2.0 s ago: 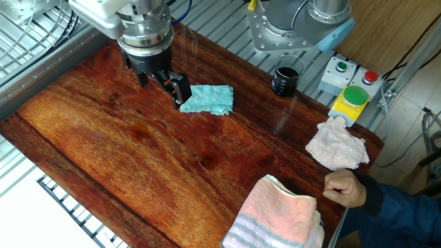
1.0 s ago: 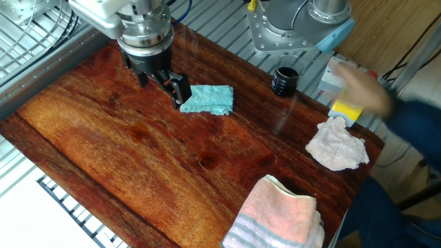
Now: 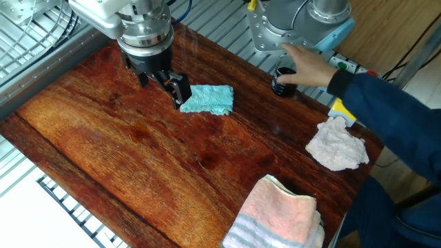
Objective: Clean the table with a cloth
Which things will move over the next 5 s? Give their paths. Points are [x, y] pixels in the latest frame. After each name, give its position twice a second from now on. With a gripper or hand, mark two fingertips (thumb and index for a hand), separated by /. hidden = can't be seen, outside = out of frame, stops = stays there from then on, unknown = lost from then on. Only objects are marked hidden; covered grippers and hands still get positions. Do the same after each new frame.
human hand: [277, 81]/[282, 45] [281, 82]/[281, 47] [286, 86]/[280, 50] outside outside outside [325, 187]/[329, 180] stops
gripper: [177, 103]/[147, 83] [175, 92]/[174, 91] [182, 87]/[182, 87] [186, 84]/[186, 83] [190, 83]/[189, 83] [188, 74]/[188, 74] [191, 78]/[190, 78] [207, 86]/[182, 81] [217, 92]/[186, 90] [224, 95]/[192, 94] [222, 100]/[192, 100]

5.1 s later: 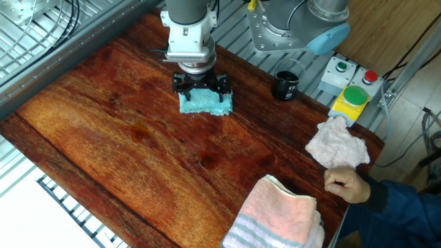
teal cloth: [206, 100] [203, 100] [196, 103] [191, 110] [199, 127] [218, 151] [233, 169] [224, 168] [236, 170] [217, 168] [203, 164]
gripper: [220, 101]/[192, 101] [199, 102]/[189, 102] [190, 101]/[189, 101] [189, 103]/[189, 103] [194, 121]/[193, 121] [221, 148]/[221, 148] [233, 164]/[232, 164] [224, 164]/[224, 164] [236, 166]/[236, 166] [217, 165]/[217, 165] [200, 162]/[199, 162]

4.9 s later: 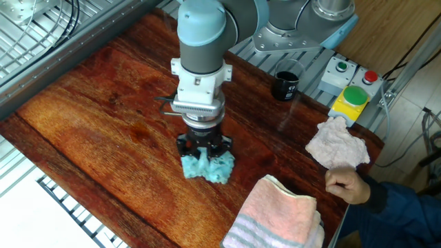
teal cloth: [208, 165] [184, 156] [157, 138] [150, 130] [147, 123] [155, 115] [160, 109] [158, 107] [153, 113] [150, 119] [147, 122]
gripper: [202, 163]/[201, 163] [182, 154]/[181, 154] [161, 139]/[160, 139] [151, 126]/[150, 126] [151, 122]/[150, 122] [156, 117]/[156, 117] [162, 106]/[162, 106] [160, 105]/[159, 105] [151, 117]/[151, 117] [150, 129]/[149, 129] [146, 120]/[146, 120]

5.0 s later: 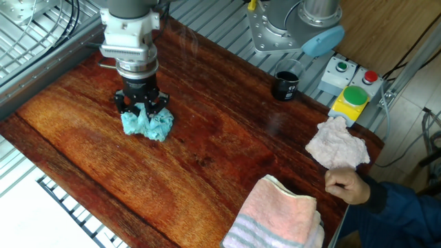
teal cloth: [147, 122] [145, 124] [153, 130] [177, 125] [183, 121] [151, 125] [143, 135] [145, 143] [175, 141] [173, 134] [151, 127]
gripper: [147, 122]/[146, 122] [145, 122]/[145, 122] [155, 132]/[154, 132] [178, 126]/[178, 126] [188, 121]/[187, 121] [155, 123]/[155, 123] [133, 134]/[133, 134] [144, 142]/[144, 142] [175, 141]/[174, 140] [177, 133]/[177, 133] [146, 124]/[145, 124]

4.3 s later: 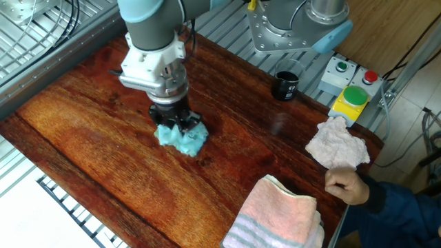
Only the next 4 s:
teal cloth: [182, 136] [160, 130] [137, 123] [115, 116] [147, 123] [179, 130] [204, 135] stops
gripper: [182, 136]/[182, 135] [155, 126]/[154, 126] [121, 120]/[120, 120] [119, 118]/[119, 118] [152, 126]/[152, 125] [195, 134]/[191, 133] [209, 131]/[191, 125] [188, 107]/[188, 107] [185, 88]/[185, 87]

